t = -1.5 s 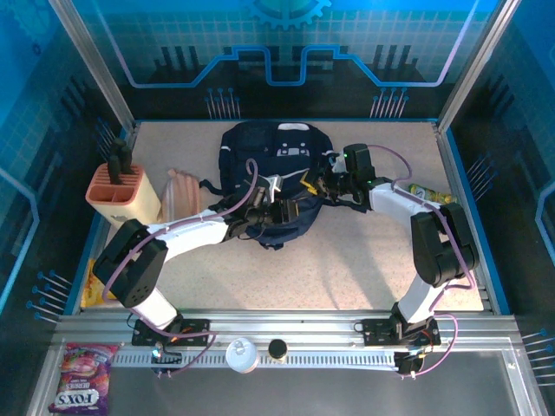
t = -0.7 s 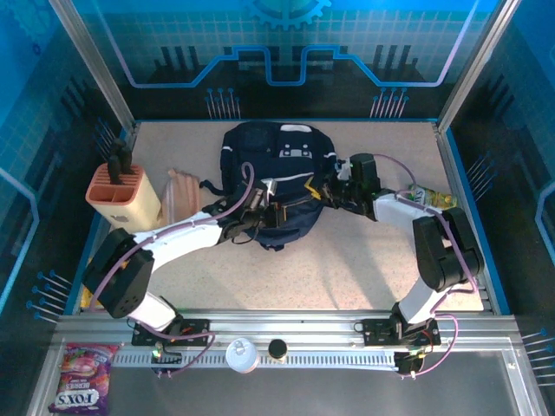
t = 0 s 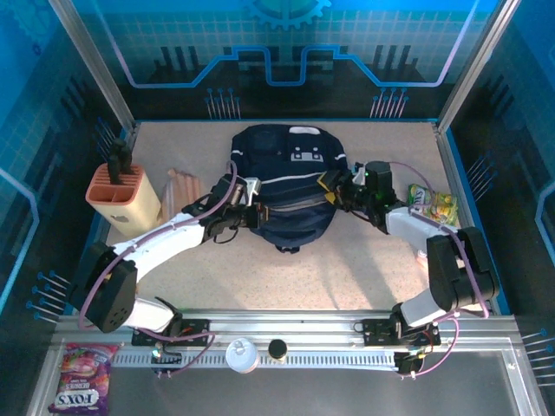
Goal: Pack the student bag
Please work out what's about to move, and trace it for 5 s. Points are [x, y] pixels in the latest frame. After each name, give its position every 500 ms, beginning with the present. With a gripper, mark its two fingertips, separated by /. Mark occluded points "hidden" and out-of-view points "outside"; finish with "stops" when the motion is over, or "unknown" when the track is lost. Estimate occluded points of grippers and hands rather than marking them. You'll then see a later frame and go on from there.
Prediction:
navy blue backpack: [289, 183] [292, 184] [295, 186] [300, 189] [307, 188] stops
pink pencil case: [182, 201] [182, 201] [182, 201] [182, 201] [182, 201] [182, 201] [183, 201] [185, 202] [192, 197] [230, 163] [266, 153]
robot's left gripper: [265, 214]/[266, 214] [278, 218]/[279, 219] [271, 219]/[271, 219] [260, 202]/[260, 202] [261, 181]/[263, 181] [228, 178]/[245, 177] [181, 195]/[199, 190] [179, 198]/[191, 193] [192, 197]/[192, 197] [225, 158]/[226, 158] [258, 147]/[259, 146]
robot's right gripper: [319, 180]/[323, 190] [307, 189]/[313, 201] [315, 194]/[316, 195] [327, 191]/[327, 192] [330, 191]/[331, 193] [326, 189]/[337, 204] [346, 186]/[365, 202] [346, 187]/[366, 202] [340, 186]/[360, 201] [308, 181]/[331, 191] [277, 185]/[297, 187]

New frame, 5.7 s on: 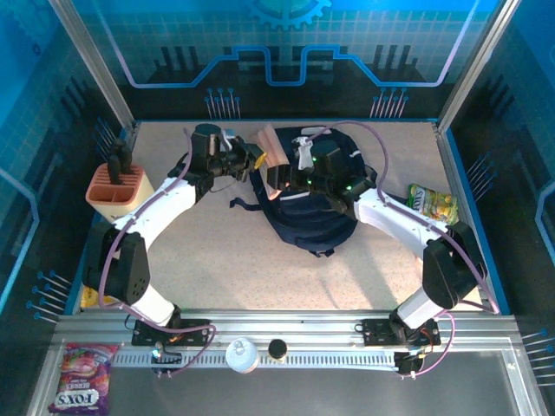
pink pencil case: [273, 161] [289, 166] [364, 157] [377, 173] [384, 182] [383, 182] [386, 185] [376, 193] [339, 192] [323, 180] [320, 184]
robot's left gripper: [266, 154]/[266, 154] [254, 160]/[263, 143] [271, 175]/[292, 173] [305, 197]/[319, 213] [309, 201]/[316, 215] [308, 200]/[315, 212] [314, 200]/[314, 200] [316, 169]/[316, 169] [322, 166]/[322, 166] stops
robot's right gripper: [268, 174]/[286, 171] [294, 175]/[297, 175] [363, 165]/[366, 166] [383, 186]/[385, 188] [382, 186]/[384, 188] [381, 186]/[383, 188] [388, 188]/[390, 190] [378, 197]/[379, 199] [347, 193]/[347, 196] [334, 185]/[335, 188] [326, 175]/[331, 190]

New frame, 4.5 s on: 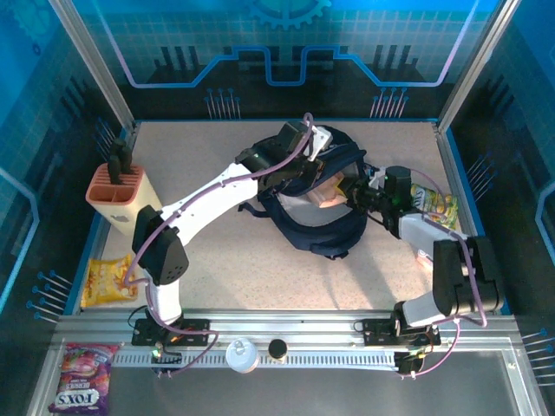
pink pencil case: [323, 180] [320, 184] [318, 187] [316, 183] [313, 176] [311, 169] hidden hidden hidden hidden hidden
robot's left gripper: [319, 165]/[320, 165] [320, 165]/[320, 165] [320, 165]/[320, 166] [320, 167]/[321, 167] [320, 167]/[320, 168] [319, 167]/[319, 167] [325, 178]/[328, 180] [296, 177]/[313, 178] [256, 184]/[268, 175] [264, 181]/[273, 173] [268, 178]/[270, 177]
robot's right gripper: [335, 186]/[335, 188] [325, 175]/[331, 189] [335, 196]/[343, 213] [324, 214]/[331, 224] [321, 196]/[325, 200] [329, 189]/[333, 194] [363, 198]/[373, 211] [356, 186]/[373, 199] [337, 193]/[355, 205] [330, 195]/[348, 206] [326, 199]/[343, 209]

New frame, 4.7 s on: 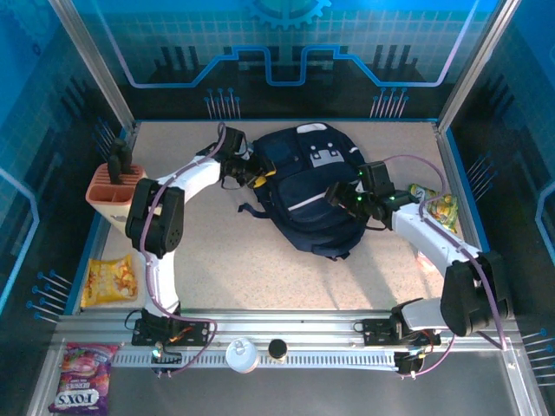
navy blue backpack: [310, 186] [304, 182] [297, 177] [294, 175] [294, 175] [294, 175] [294, 175] [295, 175] [296, 176] [297, 175] [289, 170]
robot's left gripper: [266, 180]/[274, 173] [266, 176]/[266, 175] [255, 188]/[256, 188] [257, 187]/[257, 187] [257, 187]/[258, 186] [257, 187]/[258, 186] [258, 187]/[258, 186] [258, 187]/[258, 187] [259, 188]/[259, 188] [259, 189]/[260, 189] [248, 186]/[255, 178]
robot's right gripper: [329, 197]/[346, 209] [326, 194]/[341, 203] [317, 174]/[333, 180] [309, 181]/[329, 182] [273, 215]/[285, 215] [272, 212]/[284, 212] [269, 208]/[280, 208] [271, 204]/[277, 204] [284, 208]/[286, 208] [311, 214]/[312, 214] [300, 198]/[300, 198]

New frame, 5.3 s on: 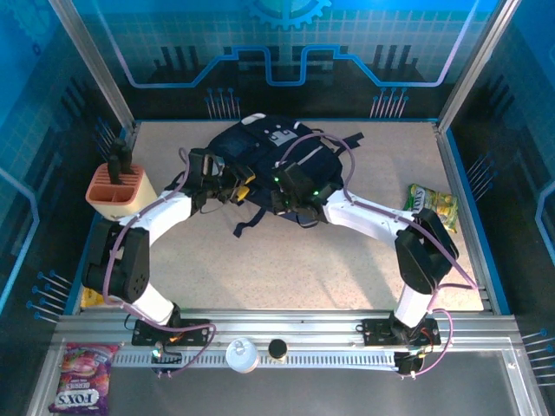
robot's left gripper: [248, 188]/[254, 177] [256, 189]/[259, 179] [260, 183]/[261, 180] [259, 184]/[260, 183] [261, 176]/[261, 175] [253, 171]/[255, 169] [223, 188]/[229, 178] [241, 197]/[244, 189] [245, 199]/[247, 191] [247, 196]/[247, 195] [244, 194]/[244, 193]
robot's right gripper: [280, 197]/[280, 197] [276, 199]/[277, 199] [278, 200]/[278, 200] [309, 203]/[309, 203] [321, 198]/[321, 198] [287, 216]/[287, 216] [256, 208]/[256, 208] [256, 208]/[256, 208] [256, 208]/[256, 208] [270, 214]/[271, 214] [300, 213]/[301, 213]

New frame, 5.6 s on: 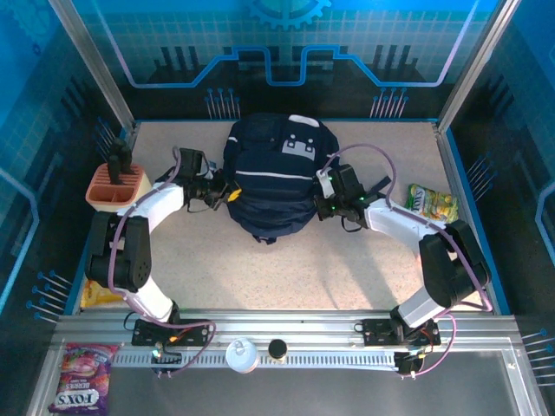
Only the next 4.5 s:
robot's right gripper: [320, 202]/[321, 202] [324, 185]/[324, 185] [327, 175]/[327, 174] [324, 170]/[332, 170] [311, 164]/[330, 167] [291, 175]/[309, 178] [291, 200]/[307, 200] [301, 209]/[317, 205] [302, 214]/[311, 210] [303, 217]/[304, 216]

